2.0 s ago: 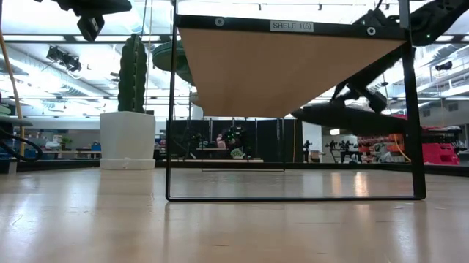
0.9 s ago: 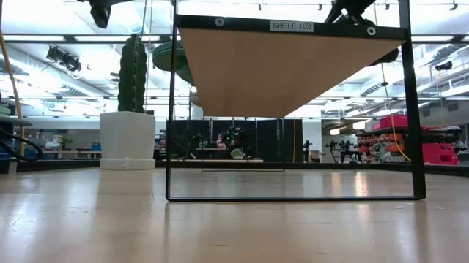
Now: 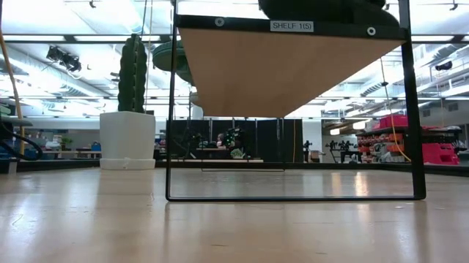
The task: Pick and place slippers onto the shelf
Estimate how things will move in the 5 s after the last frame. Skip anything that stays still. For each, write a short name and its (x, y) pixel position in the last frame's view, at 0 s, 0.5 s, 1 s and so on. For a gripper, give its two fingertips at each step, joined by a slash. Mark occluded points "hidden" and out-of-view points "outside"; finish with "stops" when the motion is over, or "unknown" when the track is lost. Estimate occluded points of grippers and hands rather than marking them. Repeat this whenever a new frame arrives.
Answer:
black slipper: (329, 16) (367, 6) (366, 2) (326, 4) (300, 7) (286, 7) (273, 7) (276, 7) (281, 8) (283, 9) (283, 11)
robot's left gripper: outside outside outside (129, 5)/(128, 5) (120, 1)/(119, 1) outside outside stops
robot's right gripper: outside outside outside outside outside outside outside outside outside outside/(261, 2) (258, 2)/(262, 5)

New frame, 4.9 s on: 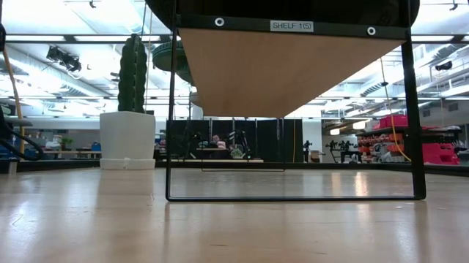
black slipper: (283, 9) (285, 15) (284, 16) (283, 17) (284, 19) (283, 23) stops
robot's right gripper: outside/(261, 2) (260, 11)/(265, 14) (259, 13)/(264, 16) (259, 16)/(263, 19) (257, 14)/(265, 20) (255, 10)/(269, 20) (258, 7)/(276, 19) (266, 3)/(283, 15) outside outside outside

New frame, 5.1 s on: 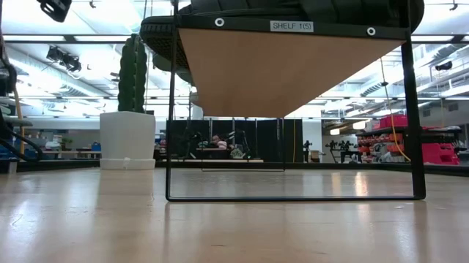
robot's left gripper: outside outside outside (111, 20)/(110, 19) (124, 11)/(123, 11) (125, 8)/(125, 8) outside (116, 6)/(115, 6) (119, 19)/(119, 19) (118, 21)/(118, 21) (115, 38)/(115, 38)
robot's right gripper: outside (407, 17)/(407, 17) (409, 20)/(410, 20) (408, 18)/(408, 19) stops

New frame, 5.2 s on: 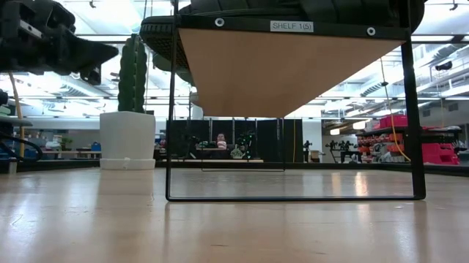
robot's left gripper: (115, 52)/(114, 51) (113, 67)/(113, 66) (115, 74)/(113, 73) (116, 65)/(115, 63) stops
robot's right gripper: (407, 16)/(407, 16) (404, 16)/(404, 16) (400, 23)/(400, 23) (404, 40)/(404, 40) (408, 47)/(408, 47) (421, 47)/(421, 47) (445, 39)/(445, 39) outside (453, 76)/(453, 76) (426, 89)/(426, 89) (392, 76)/(392, 76)

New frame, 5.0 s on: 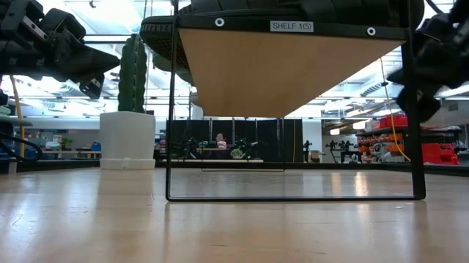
robot's right gripper: (392, 76)/(392, 76) (377, 79)/(377, 79) (373, 57)/(373, 57) (372, 61)/(372, 61) (372, 58)/(372, 58) (375, 32)/(375, 32) (374, 38)/(374, 38) (378, 44)/(378, 44) (380, 60)/(380, 60) (378, 65)/(377, 66) (378, 66)/(377, 67)

